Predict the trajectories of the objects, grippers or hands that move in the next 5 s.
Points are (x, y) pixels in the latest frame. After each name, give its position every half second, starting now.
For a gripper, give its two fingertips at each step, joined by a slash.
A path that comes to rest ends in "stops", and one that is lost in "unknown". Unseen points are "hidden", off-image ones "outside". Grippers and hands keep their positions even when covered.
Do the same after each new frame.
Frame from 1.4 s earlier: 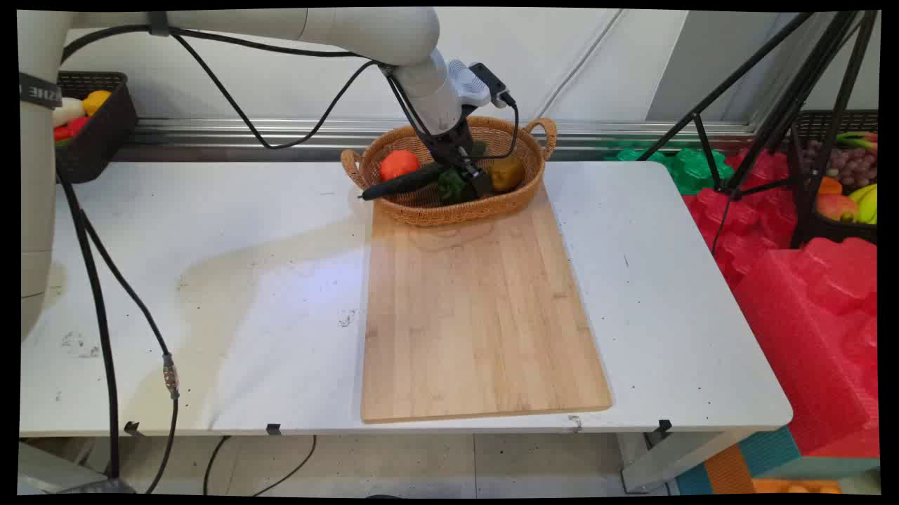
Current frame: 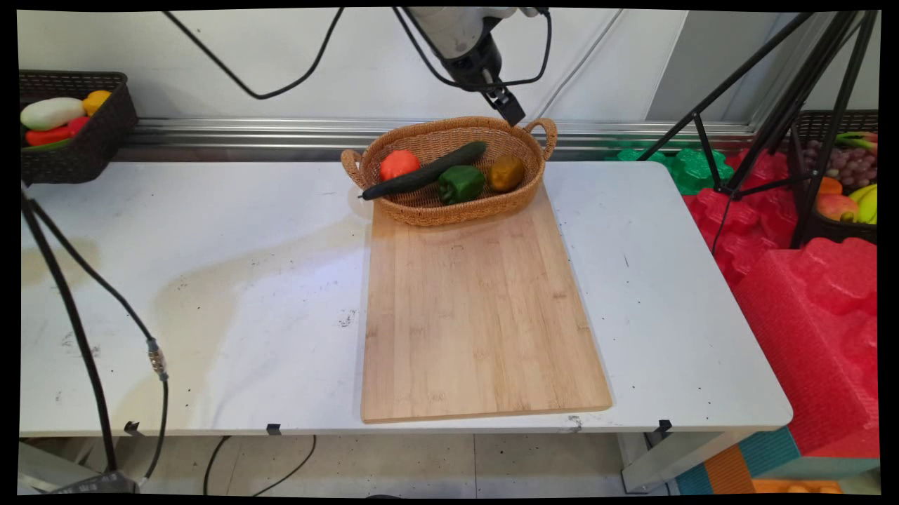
yellow-brown potato: (506, 174) (506, 174) (506, 174) (503, 175) (498, 172) (504, 162) (513, 150) (526, 173) (538, 229) (543, 275) (542, 305)
black robot gripper: (517, 122)/(500, 108) (517, 140)/(500, 123) (517, 157)/(500, 139) (518, 178)/(500, 159) (512, 176)/(499, 161) (520, 165)/(507, 151) (531, 152)/(516, 138) (547, 177)/(531, 159) (553, 238)/(538, 216) (555, 288)/(542, 263) (552, 318)/(539, 292)

